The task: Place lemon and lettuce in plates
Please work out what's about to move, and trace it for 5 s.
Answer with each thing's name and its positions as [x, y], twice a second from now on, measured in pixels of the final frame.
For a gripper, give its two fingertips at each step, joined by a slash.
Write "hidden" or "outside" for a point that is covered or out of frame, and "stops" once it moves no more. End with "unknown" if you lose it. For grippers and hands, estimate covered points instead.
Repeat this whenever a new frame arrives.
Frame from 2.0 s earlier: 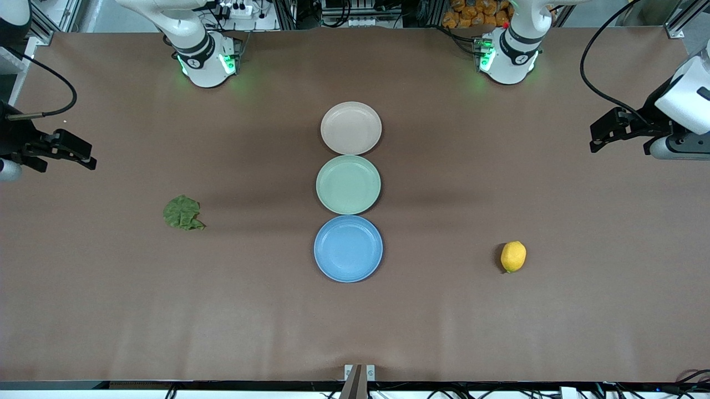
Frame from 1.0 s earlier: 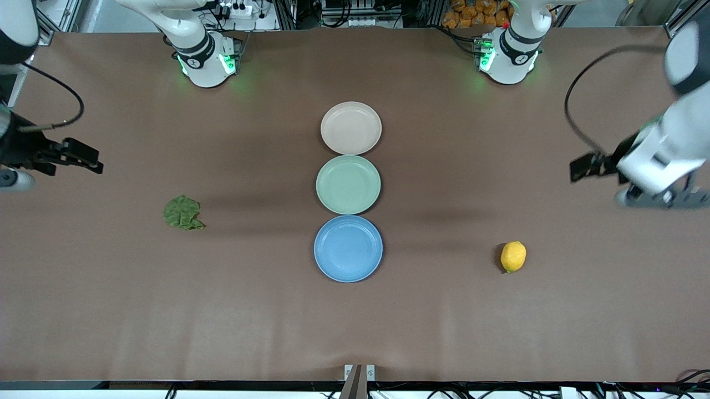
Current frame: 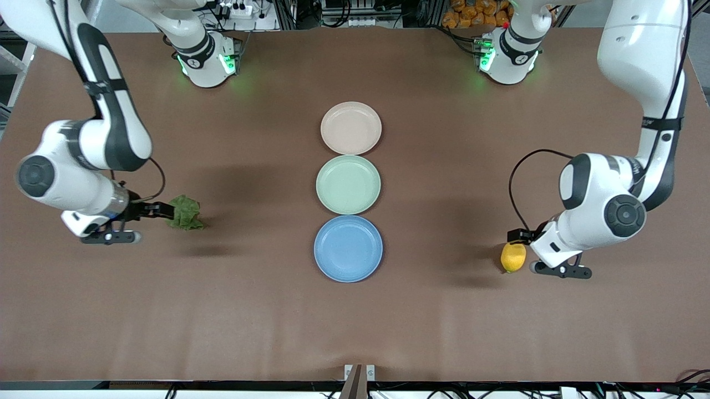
yellow lemon: [513, 256] [512, 257] [512, 258] [510, 260] [493, 263] [435, 255] [376, 239] [354, 235] [353, 237] stops
green lettuce leaf: [183, 213] [183, 213] [183, 213] [183, 213] [182, 213] [184, 214] [191, 215] [220, 200] [264, 175] [309, 151] [337, 138]
robot's left gripper: [512, 242]/[544, 246] [501, 250]/[531, 258] [497, 249]/[526, 257] [499, 252]/[519, 257] [482, 259]/[503, 264] [421, 246]/[442, 250] [356, 229]/[377, 231] [337, 232]/[357, 234] [340, 234]/[360, 237] [342, 234]/[361, 236] [337, 236]/[366, 240]
robot's right gripper: [139, 218]/[170, 217] [162, 218]/[191, 216] [167, 218]/[195, 216] [168, 218]/[195, 216] [175, 218]/[192, 217] [181, 217]/[183, 217] [185, 216]/[186, 216] [208, 208]/[208, 208] [246, 185]/[247, 184] [306, 148]/[307, 148] [337, 128]/[338, 128]

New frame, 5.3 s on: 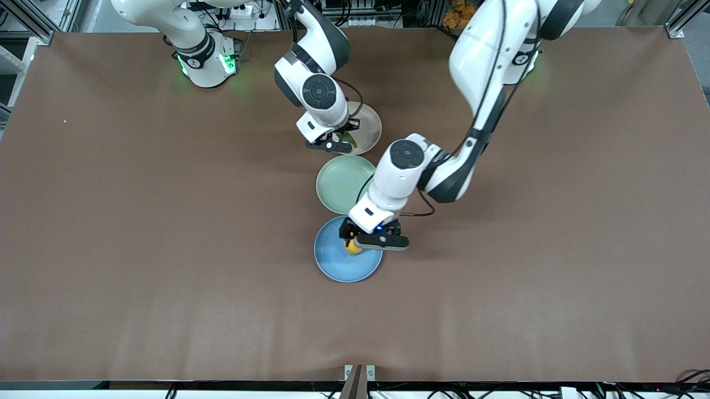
robot's left gripper: [347, 245]/[378, 247] [429, 244]/[466, 243] [504, 209]/[547, 211] [542, 180]/[588, 181] [576, 154]/[623, 152] [581, 141]/[628, 139] [580, 141]/[627, 139] [579, 143]/[625, 142] [579, 146]/[625, 145] stops
robot's right gripper: [341, 128]/[342, 128] [347, 129]/[347, 130] [340, 128]/[357, 131] [315, 138]/[344, 142] [234, 185]/[267, 192] [164, 207]/[199, 213] [90, 186]/[128, 195] [57, 150]/[99, 156] [43, 142]/[87, 147] [56, 145]/[101, 147] [53, 146]/[98, 149]

